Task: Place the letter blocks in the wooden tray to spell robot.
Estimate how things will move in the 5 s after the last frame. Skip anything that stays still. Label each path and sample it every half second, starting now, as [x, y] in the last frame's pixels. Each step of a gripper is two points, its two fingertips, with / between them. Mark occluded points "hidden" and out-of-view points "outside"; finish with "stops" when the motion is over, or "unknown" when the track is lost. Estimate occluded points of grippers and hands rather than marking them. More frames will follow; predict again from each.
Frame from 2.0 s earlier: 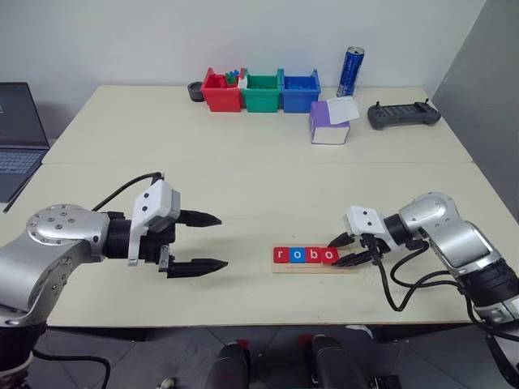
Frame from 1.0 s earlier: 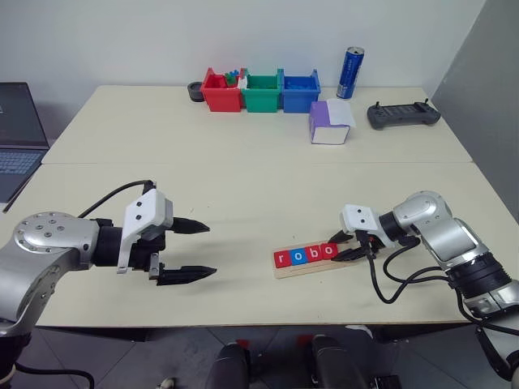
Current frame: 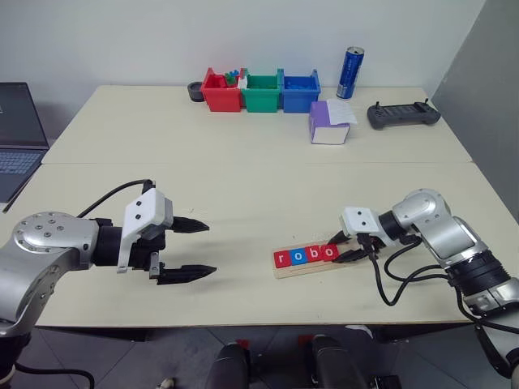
left gripper: [210, 229]/[217, 268] [209, 229]/[217, 268] [209, 228]/[217, 267] [209, 226]/[217, 267] [208, 227]/[217, 267] [211, 229]/[219, 269] [210, 229]/[219, 269] [210, 229]/[218, 269] [209, 229]/[218, 269] [210, 225]/[218, 264] [218, 220]/[224, 260]
right gripper: [327, 244]/[332, 261] [326, 242]/[332, 259] [324, 221]/[336, 256] [330, 249]/[334, 259] [331, 261]/[332, 263] [331, 256]/[332, 259] [332, 252]/[332, 255] [332, 249]/[333, 251] [349, 231]/[349, 233] [399, 212]/[390, 228] [452, 212]/[430, 233]

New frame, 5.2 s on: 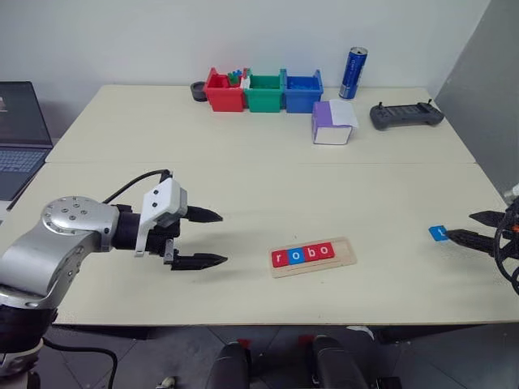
blue letter t tile: [440, 233] [440, 233] [440, 233] [440, 233] [440, 233] [439, 233] [438, 232] [424, 225] [374, 214] [376, 223] [377, 225]
right gripper: [469, 216]/[444, 233] [488, 215]/[454, 222] [476, 220]/[445, 227] [467, 217]/[437, 223] [461, 218]/[431, 225] [458, 221]/[429, 227] [452, 230]/[425, 236] [431, 224]/[417, 229] [382, 212]/[368, 218] [388, 219]/[370, 226] [403, 212]/[378, 222]

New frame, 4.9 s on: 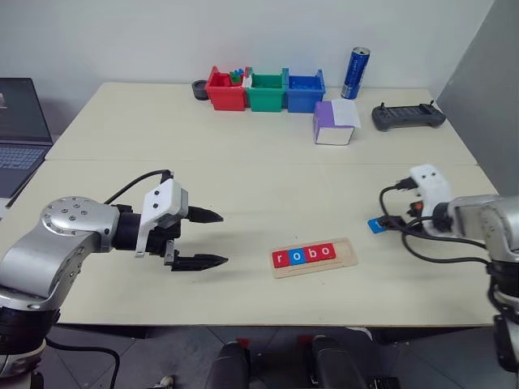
blue letter t tile: [377, 225] [375, 224] [373, 223] [373, 223] [372, 226] [370, 218] [356, 226] [344, 240] [340, 243] [339, 245] [338, 248]
left gripper: [224, 220]/[229, 259] [222, 220]/[228, 259] [219, 220]/[226, 259] [215, 224]/[222, 264] [209, 224]/[218, 266] stops
right gripper: [405, 212]/[377, 220] [392, 210]/[380, 229] [378, 207]/[383, 237] [371, 209]/[381, 240] [369, 217]/[376, 237] [367, 210]/[374, 226] [353, 218]/[361, 234] [341, 231]/[348, 248] [337, 234]/[344, 252] [336, 237]/[344, 254] [335, 239]/[342, 256]

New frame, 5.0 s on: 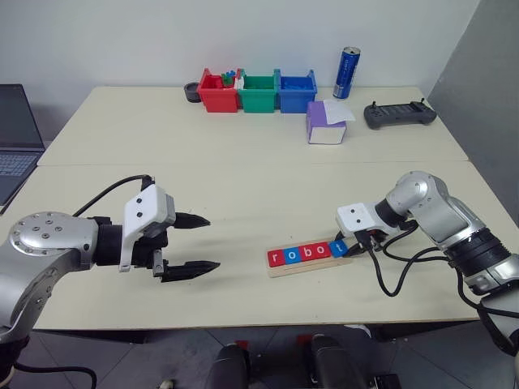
right gripper: [335, 239]/[342, 256] [336, 237]/[343, 254] [336, 234]/[344, 250] [336, 233]/[343, 249] [334, 235]/[342, 251] [335, 234]/[342, 251] [348, 224]/[354, 248] [356, 222]/[359, 245] [347, 236]/[348, 242] [344, 242]/[345, 244] [341, 243]/[341, 246]

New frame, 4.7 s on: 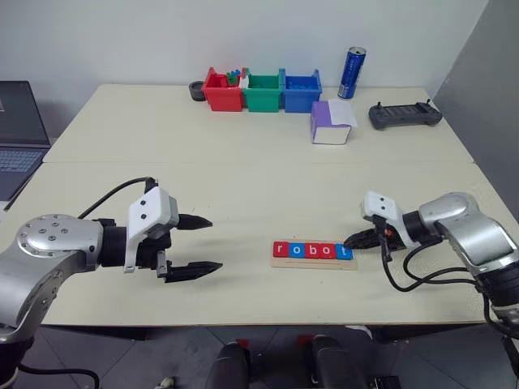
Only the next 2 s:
left gripper: [212, 224]/[223, 264] [212, 222]/[222, 262] [204, 220]/[215, 259] [191, 212]/[205, 248] [187, 222]/[202, 255]
right gripper: [343, 243]/[344, 246] [339, 243]/[340, 246] [381, 220]/[381, 222] [418, 208]/[416, 240] [423, 212]/[420, 248]

